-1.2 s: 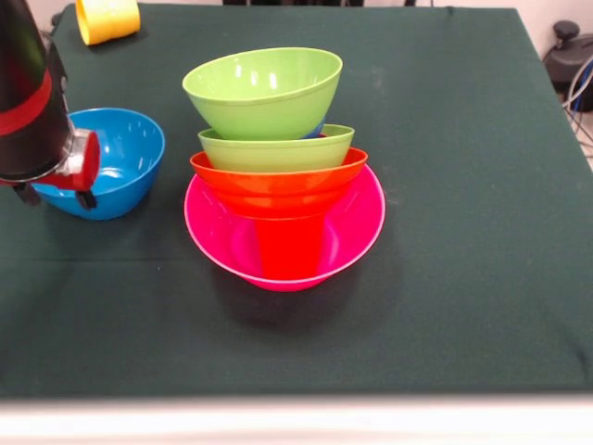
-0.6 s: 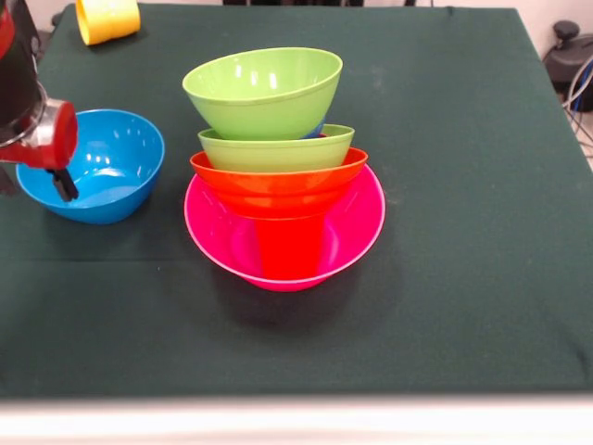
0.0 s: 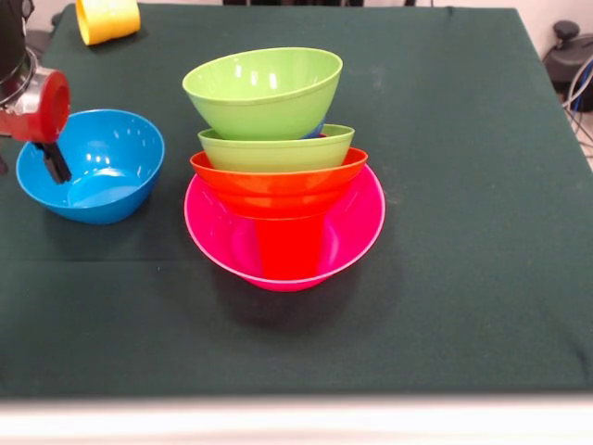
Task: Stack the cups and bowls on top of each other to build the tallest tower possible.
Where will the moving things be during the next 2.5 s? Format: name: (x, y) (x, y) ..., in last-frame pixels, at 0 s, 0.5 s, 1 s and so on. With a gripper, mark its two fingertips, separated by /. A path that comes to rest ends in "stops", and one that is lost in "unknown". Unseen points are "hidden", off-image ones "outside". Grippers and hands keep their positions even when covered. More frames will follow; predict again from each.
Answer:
gripper: (61, 179)/(16, 173) (52, 170)/(14, 155) (62, 177)/(29, 158) (56, 189)/(26, 168) (59, 206)/(32, 182) (70, 204)/(46, 179)

